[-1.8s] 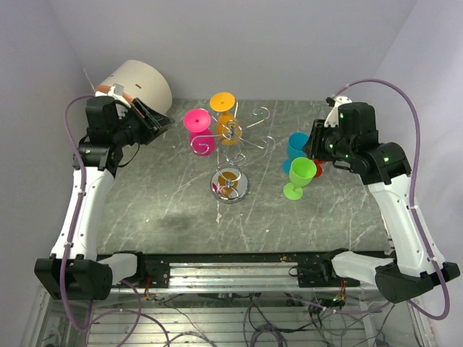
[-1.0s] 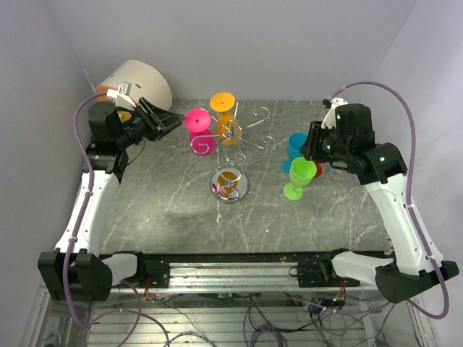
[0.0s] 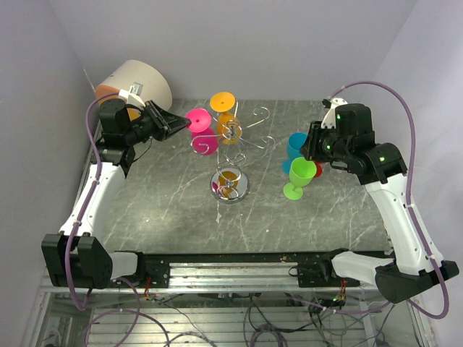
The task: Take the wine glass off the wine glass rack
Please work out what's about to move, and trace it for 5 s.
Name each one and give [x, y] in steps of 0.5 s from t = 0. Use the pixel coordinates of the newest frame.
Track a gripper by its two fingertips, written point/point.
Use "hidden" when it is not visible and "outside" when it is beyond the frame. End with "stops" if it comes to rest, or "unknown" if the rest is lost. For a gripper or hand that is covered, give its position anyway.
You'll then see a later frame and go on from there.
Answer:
pink wine glass: [202, 132] [199, 129] [200, 124] [196, 122] [203, 123] [199, 131] [183, 123] [193, 117] [201, 123] [202, 133] [203, 136]
robot's left gripper: [189, 123]/[189, 122] [191, 118]/[191, 118] [190, 113]/[190, 113] [187, 109]/[187, 109] [196, 111]/[196, 111] [189, 122]/[189, 122] [178, 120]/[178, 120] [165, 117]/[165, 117] [158, 129]/[158, 129] [151, 148]/[151, 148] [151, 149]/[151, 149]
robot's right gripper: [301, 150]/[308, 150] [302, 150]/[309, 150] [303, 149]/[310, 149] [303, 149]/[310, 149] [303, 149]/[310, 149] [302, 148]/[308, 148] [299, 149]/[305, 148] [270, 138]/[273, 135] [258, 133]/[253, 123] [251, 138]/[240, 124] [243, 144]/[232, 131]

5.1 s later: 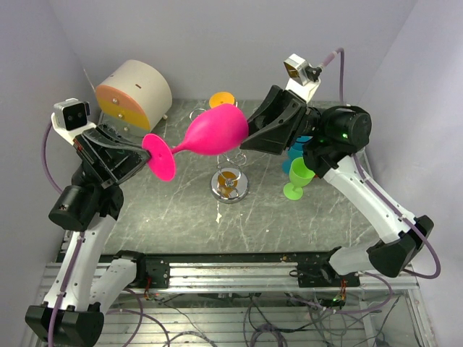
pink wine glass: [203, 137] [213, 136] [355, 48] hidden [361, 169] [345, 177] [332, 181] [324, 181] stops
robot's left gripper: [151, 149]/[151, 149] [161, 145]/[148, 152] [163, 133]/[163, 133] [158, 142]/[164, 139] [157, 143]/[163, 140] [160, 142]/[167, 139] [161, 139]/[169, 136] [165, 130]/[173, 127] [171, 112]/[179, 109] [195, 99]/[200, 94] [206, 94]/[210, 90]
robot's right gripper: [239, 142]/[233, 135] [245, 145]/[244, 144] [351, 63]/[352, 63] [370, 132]/[372, 132] [350, 162]/[352, 163] [336, 173]/[337, 173] [324, 175]/[325, 175] [318, 175]/[323, 176] [324, 159]/[334, 161] [329, 145]/[341, 148] [328, 143]/[340, 147]

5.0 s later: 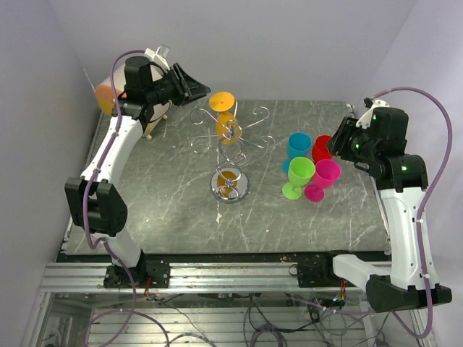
orange wine glass: [226, 119] [226, 119] [222, 114] [227, 107] [228, 105] [230, 108] [221, 113] [195, 110] [182, 91] [193, 100] [204, 126]
robot's left gripper: [206, 94]/[210, 91] [213, 101]/[216, 98] [217, 97]/[217, 97] [220, 91]/[220, 91] [221, 88]/[221, 88] [228, 92]/[228, 92] [215, 95]/[215, 95] [191, 93]/[191, 93] [170, 76]/[170, 76] [164, 97]/[164, 97] [149, 133]/[149, 133]
robot's right gripper: [328, 143]/[340, 146] [327, 143]/[339, 146] [327, 143]/[338, 146] [326, 141]/[337, 144] [327, 138]/[337, 141] [326, 137]/[337, 140] [326, 137]/[336, 140] [324, 138]/[334, 140] [308, 126]/[315, 126] [291, 113]/[288, 107] [260, 127]/[250, 115]

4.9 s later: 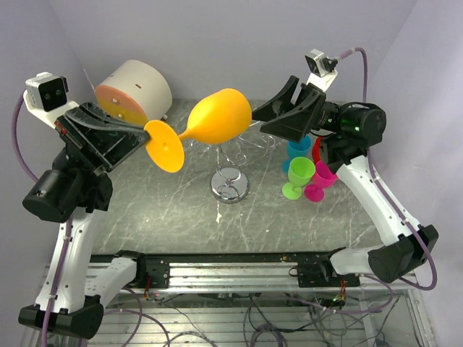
orange wine glass: [204, 126] [206, 130] [209, 134] [262, 108] [364, 51] hidden hidden [360, 187] [357, 186] [350, 183] [344, 181]
robot's left gripper: [150, 129]/[150, 129] [147, 141]/[147, 141] [149, 138]/[149, 138] [162, 125]/[157, 129] [156, 127]/[158, 126] [157, 138]/[161, 136] [152, 149]/[157, 147] [157, 160]/[161, 158] [158, 168]/[162, 166] [158, 172]/[162, 171] [158, 175]/[162, 173]
robot's right gripper: [260, 125]/[251, 114] [261, 132]/[247, 115] [237, 134]/[236, 132] [266, 135]/[266, 134] [364, 70]/[366, 70] [385, 120]/[387, 121] [375, 148]/[376, 149] [359, 168]/[360, 168] [353, 176]/[354, 177] [346, 174]/[347, 175] [339, 172]/[347, 176]

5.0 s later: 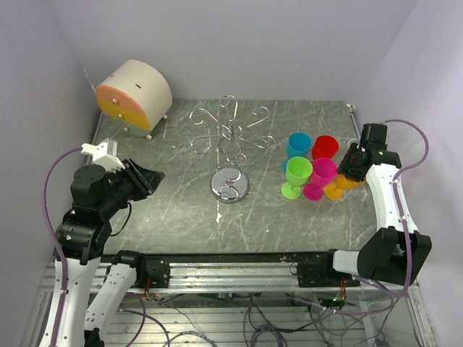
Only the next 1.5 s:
robot's right gripper: [340, 172]/[346, 176] [348, 158]/[365, 168] [339, 146]/[365, 157] unknown

